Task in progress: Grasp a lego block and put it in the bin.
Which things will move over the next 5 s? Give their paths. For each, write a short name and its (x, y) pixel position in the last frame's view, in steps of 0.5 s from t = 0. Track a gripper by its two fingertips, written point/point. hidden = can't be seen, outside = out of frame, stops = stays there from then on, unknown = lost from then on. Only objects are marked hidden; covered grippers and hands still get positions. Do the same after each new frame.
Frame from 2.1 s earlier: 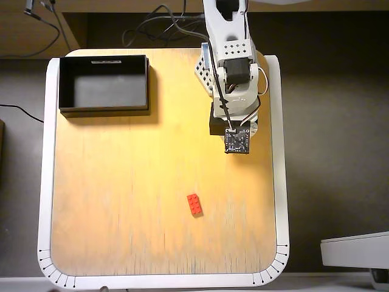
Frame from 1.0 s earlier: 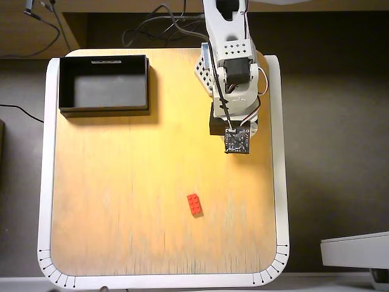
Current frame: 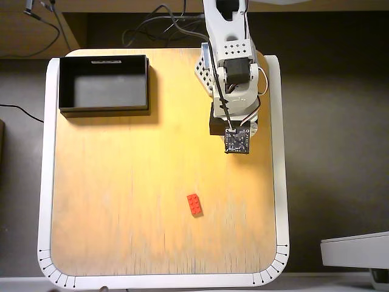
gripper: (267, 202)/(267, 202) (267, 202)/(267, 202) (268, 202)/(268, 202) (255, 209)/(255, 209) (234, 254)/(234, 254) (168, 267)/(172, 264) (159, 282)/(169, 276) (162, 288)/(175, 277) outside/(180, 281) outside/(191, 284) outside/(190, 287)

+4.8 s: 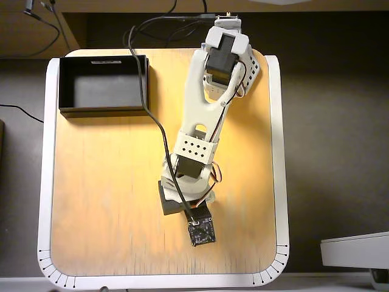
red lego brick: hidden hidden hidden hidden (185, 206) (181, 203) (130, 152) (92, 91) (80, 61) (86, 73) (93, 80)
gripper: outside/(191, 285) outside/(187, 291) outside/(182, 289) outside/(181, 291) outside (162, 279)/(165, 278) (96, 193)/(98, 194) (8, 90)/(11, 92) outside outside (4, 98)/(9, 99)

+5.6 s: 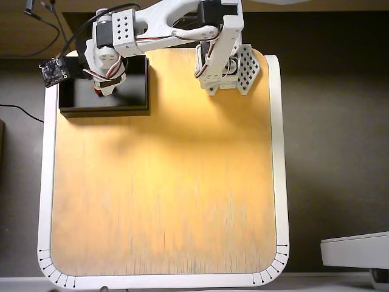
red lego brick: (101, 89) (100, 82) (100, 76) stops
gripper: (7, 101)/(16, 103) (6, 96)/(33, 102) outside/(12, 80) outside (65, 170)/(65, 170) (171, 208)/(171, 208) (249, 183)/(249, 183) (269, 178)/(269, 178) (271, 192)/(271, 192) (268, 201)/(268, 201) (258, 204)/(257, 204)

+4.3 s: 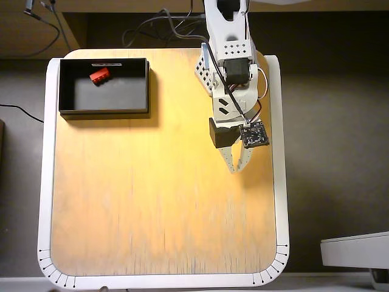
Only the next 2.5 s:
gripper: (268, 199)/(268, 199) (261, 203)/(261, 203) (256, 204)/(256, 204) stops

